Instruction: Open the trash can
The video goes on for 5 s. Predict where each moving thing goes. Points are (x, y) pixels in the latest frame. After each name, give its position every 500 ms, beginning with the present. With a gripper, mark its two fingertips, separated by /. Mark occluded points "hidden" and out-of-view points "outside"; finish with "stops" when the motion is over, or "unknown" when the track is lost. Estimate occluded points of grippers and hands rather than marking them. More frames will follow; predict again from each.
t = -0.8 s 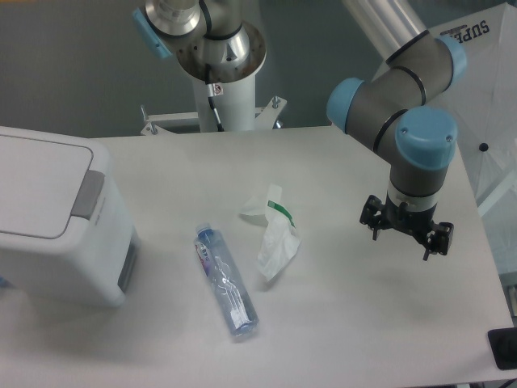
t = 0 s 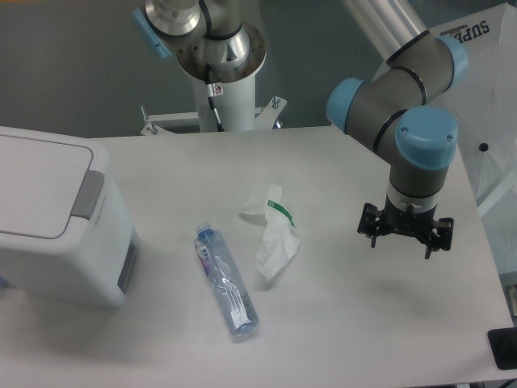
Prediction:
gripper: (426, 262)/(377, 252) (399, 258)/(350, 253) (349, 267)/(298, 267) (269, 270)/(212, 269) (200, 244)/(137, 237) (166, 228)/(103, 218) (168, 227)/(109, 218) (160, 223)/(100, 213) (152, 222)/(92, 211) (154, 223)/(95, 212) (152, 220)/(92, 209)

